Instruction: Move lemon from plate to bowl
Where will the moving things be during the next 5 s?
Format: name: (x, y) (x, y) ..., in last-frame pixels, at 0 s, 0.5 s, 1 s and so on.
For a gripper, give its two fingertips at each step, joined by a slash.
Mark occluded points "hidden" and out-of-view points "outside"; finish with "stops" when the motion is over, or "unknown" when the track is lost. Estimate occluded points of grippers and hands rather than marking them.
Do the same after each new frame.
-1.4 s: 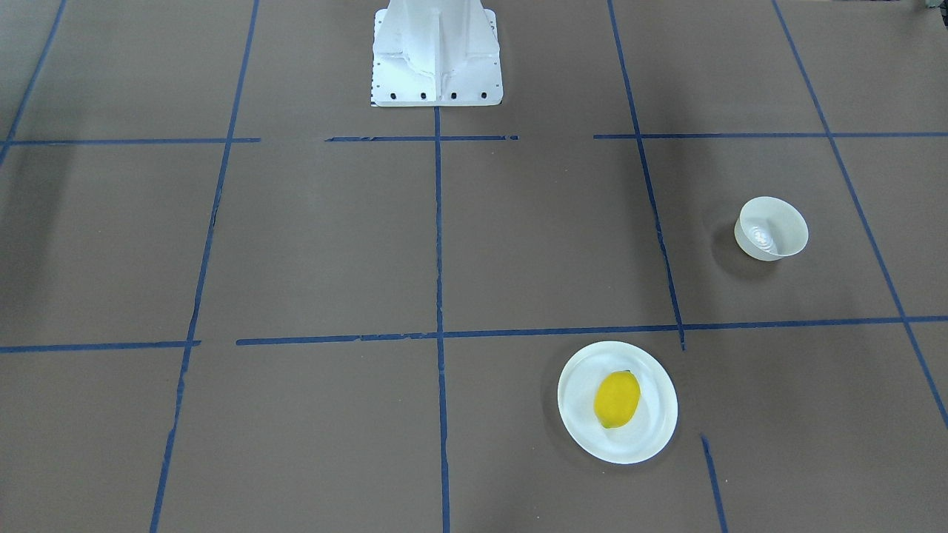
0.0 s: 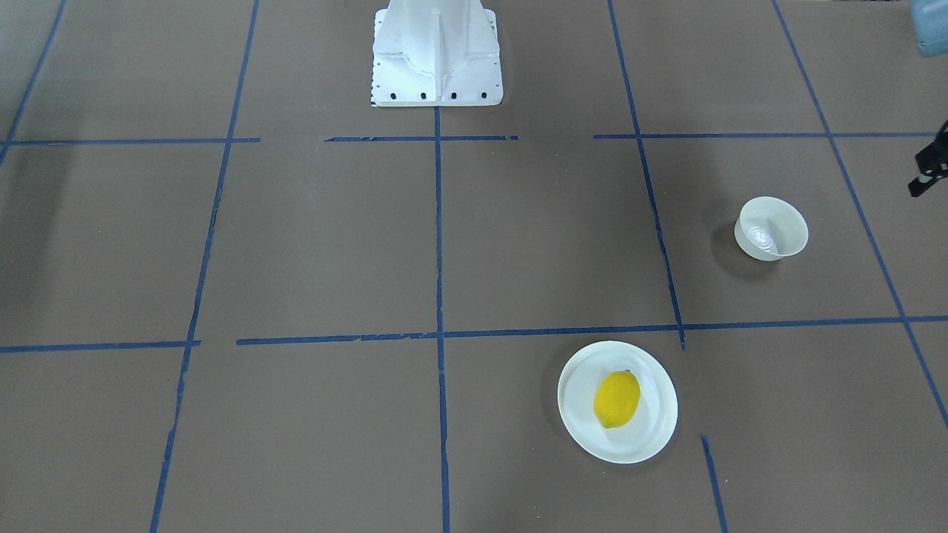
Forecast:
yellow lemon: (616, 398) (616, 398) (616, 398) (616, 398) (616, 398) (616, 398) (619, 402) (621, 406) (668, 359) (736, 286) (795, 222)
robot's left gripper: outside/(912, 194) (817, 248)/(756, 240) (714, 326)/(654, 324) (655, 377)/(596, 374) (650, 395)/(593, 390) (644, 399)/(589, 394) (636, 398)/(584, 392) (631, 402)/(593, 398) (683, 361)/(643, 359) (761, 257)/(725, 255) (801, 218)/(768, 220)

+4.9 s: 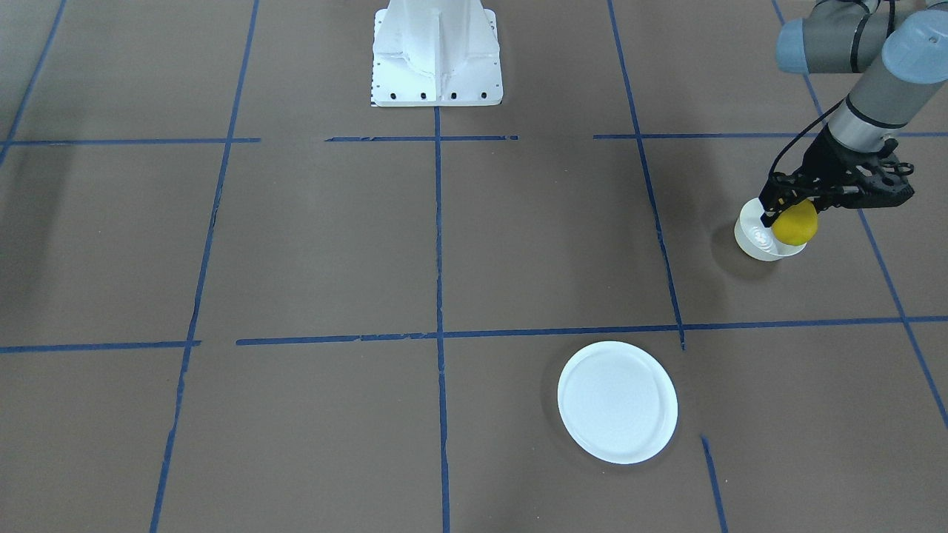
robot's left gripper: (799, 219)/(766, 221) (796, 217)/(764, 219) (796, 216)/(756, 219) (793, 210)/(747, 210) (842, 214)/(788, 207) (940, 209)/(881, 200) outside outside outside stops

